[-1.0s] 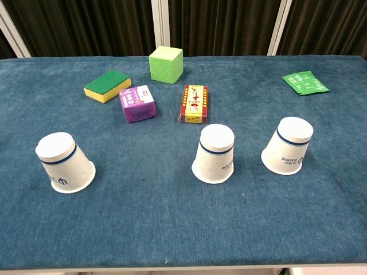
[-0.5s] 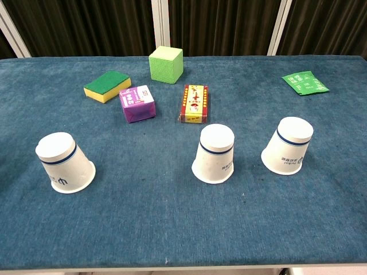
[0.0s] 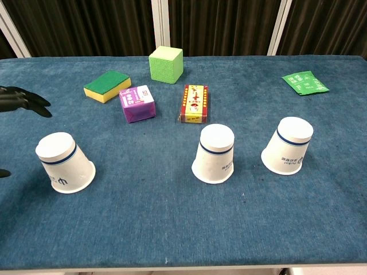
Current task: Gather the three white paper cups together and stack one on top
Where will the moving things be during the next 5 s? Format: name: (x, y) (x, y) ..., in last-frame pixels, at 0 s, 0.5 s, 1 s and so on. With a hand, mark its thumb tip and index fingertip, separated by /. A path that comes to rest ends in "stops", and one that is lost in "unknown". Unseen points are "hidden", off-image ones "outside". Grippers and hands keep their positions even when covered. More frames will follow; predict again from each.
white paper cup: (66, 163) (66, 163) (88, 154) (138, 148) (143, 151) (143, 151) (143, 151) (143, 151) (142, 151) (136, 151) (136, 151)
white paper cup: (214, 155) (214, 155) (214, 155) (214, 155) (214, 155) (214, 155) (214, 155) (209, 154) (185, 147) (179, 150) (179, 151)
left robot hand: (9, 174)/(50, 115) (35, 169)/(61, 133) (63, 154)/(83, 123) (116, 147)/(134, 117) (118, 156)/(142, 111) (60, 132)/(84, 70) outside outside outside outside outside
right robot hand: outside outside outside outside outside (366, 121)/(329, 57) (270, 157)/(236, 106) (224, 160)/(201, 126) (194, 151)/(177, 119) (185, 154)/(166, 124) (205, 133)/(186, 83)

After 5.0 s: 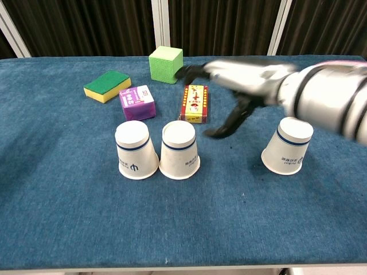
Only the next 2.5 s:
white paper cup: (288, 147) (288, 147) (282, 139) (244, 108) (170, 105) (142, 107)
right robot hand: (205, 133)/(186, 83) (311, 139)/(279, 88) (295, 142)/(273, 110) (257, 108)/(239, 73) (177, 105)/(157, 71) (147, 106)/(126, 74)

